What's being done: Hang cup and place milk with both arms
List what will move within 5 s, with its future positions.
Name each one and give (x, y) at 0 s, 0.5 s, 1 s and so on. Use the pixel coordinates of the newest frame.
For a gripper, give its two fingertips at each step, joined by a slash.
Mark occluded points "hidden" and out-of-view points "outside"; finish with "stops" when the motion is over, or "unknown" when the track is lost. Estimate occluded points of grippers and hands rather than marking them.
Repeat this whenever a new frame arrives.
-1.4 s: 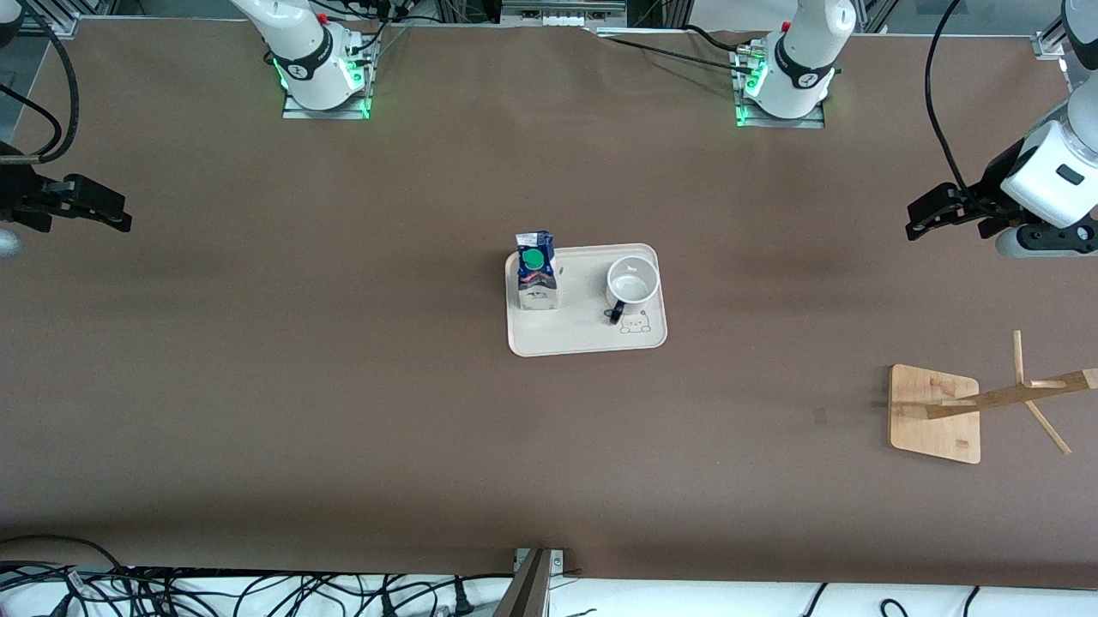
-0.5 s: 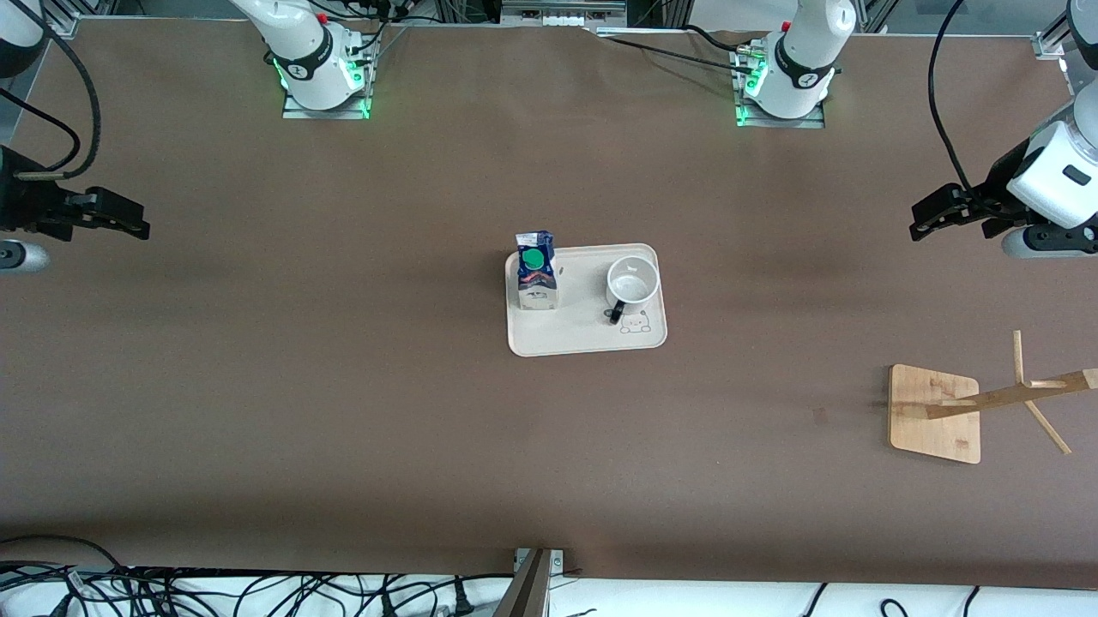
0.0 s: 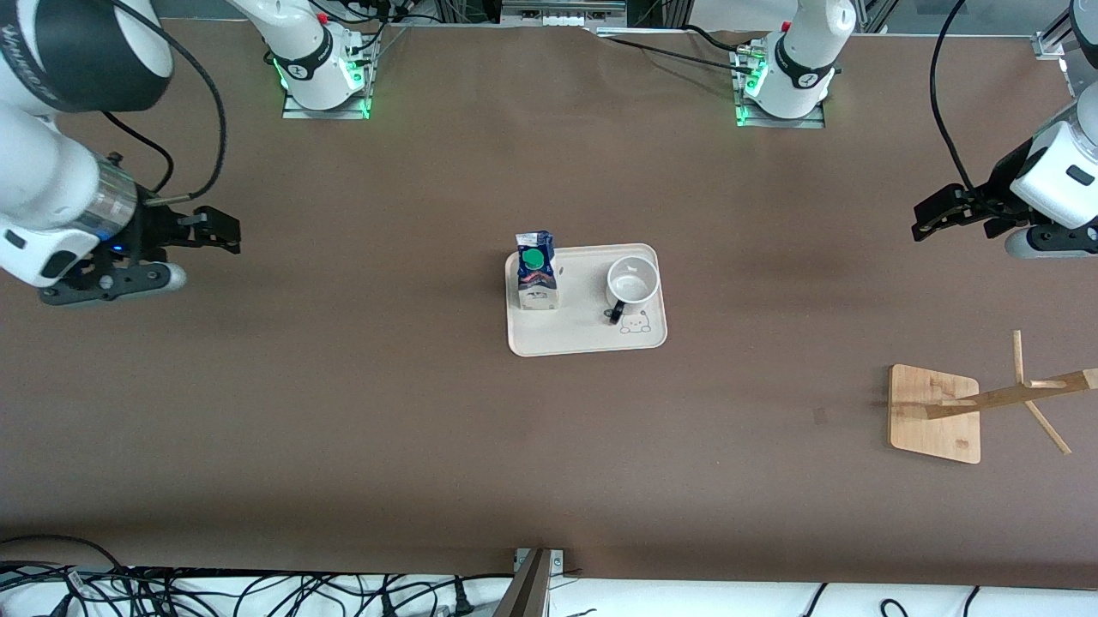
robot's right gripper: (167, 259)/(234, 248) (264, 272)/(328, 265) (357, 271)/(417, 269) (420, 263)/(476, 267) (488, 261)/(541, 265) (504, 262)/(555, 269) (505, 261)/(556, 267) (511, 253)/(560, 258) (509, 251)/(558, 257) (519, 253)/(548, 257) (520, 244)/(549, 249)

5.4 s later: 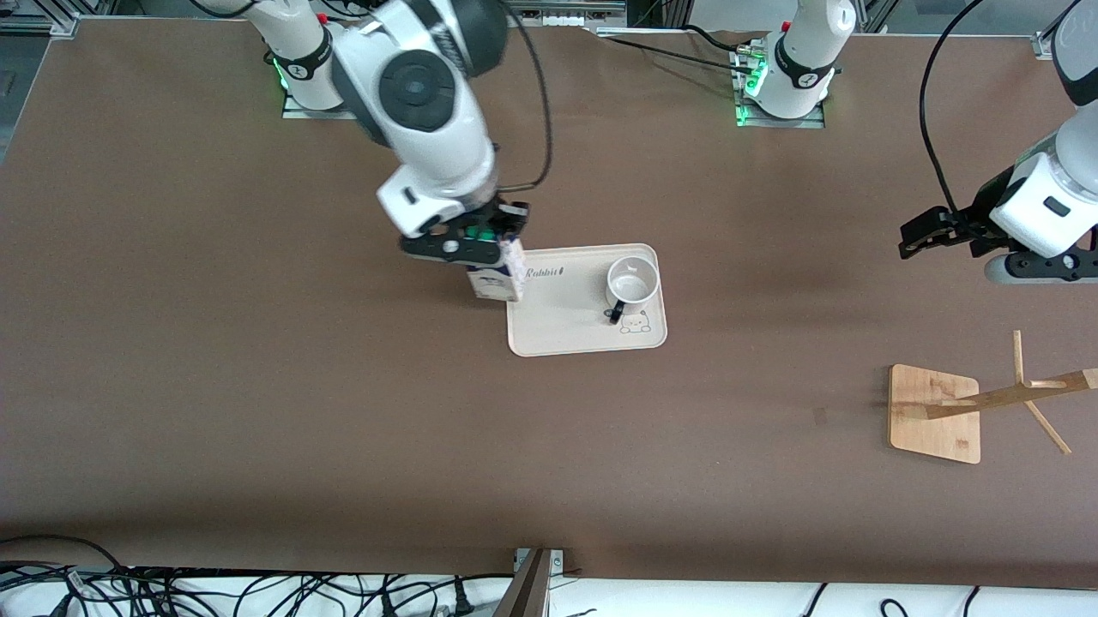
blue and white milk carton: (494, 260) (351, 269) (260, 271) (182, 252) (200, 269) (221, 280) (233, 285) stops
white smiley cup with black handle: (631, 284) (631, 284) (631, 284) (631, 284) (631, 284) (631, 284) (632, 285) (637, 287) (658, 295) (731, 302) (859, 331)
robot's left gripper: (904, 252)/(969, 251) (840, 252)/(904, 258) (747, 243)/(807, 252) (682, 244)/(737, 256) (631, 247)/(680, 262) (592, 250)/(636, 268) (592, 261)/(627, 275) (611, 272)/(615, 273) (630, 279)/(633, 280) (700, 281)/(704, 282) (854, 316)/(859, 316)
robot's right gripper: (468, 231)/(501, 236) (310, 242)/(346, 241) (213, 251)/(249, 247) (132, 234)/(170, 232) (155, 253)/(190, 250) (179, 264)/(211, 261) (200, 274)/(231, 271) (208, 279)/(240, 275) (174, 268)/(230, 263) (127, 249)/(189, 247) (88, 221)/(153, 218)

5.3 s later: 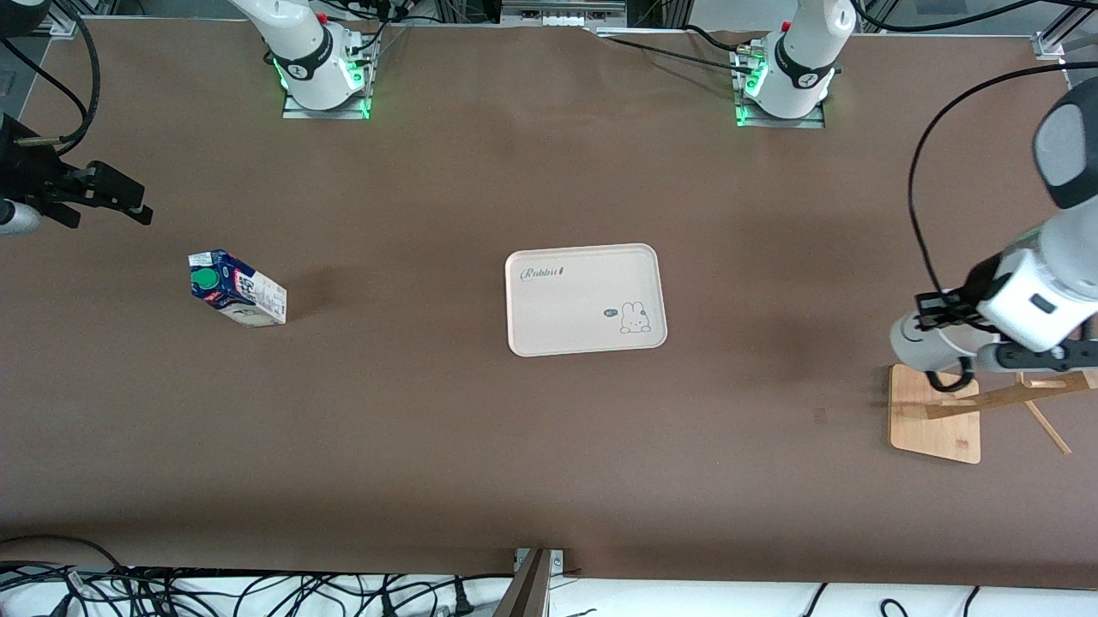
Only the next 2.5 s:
white smiley cup with black handle: (933, 348) (999, 364) (1010, 362) (1010, 400) stops
robot's left gripper: (924, 324)/(929, 324) (992, 346)/(997, 346) (1012, 345)/(1018, 345) (998, 345)/(1051, 350) (974, 261)/(1044, 272) (944, 243)/(1010, 252)
robot's right gripper: (80, 221)/(147, 219) (62, 216)/(134, 215) (62, 217)/(134, 216) (68, 219)/(141, 217) (50, 198)/(123, 198) (45, 204)/(118, 204)

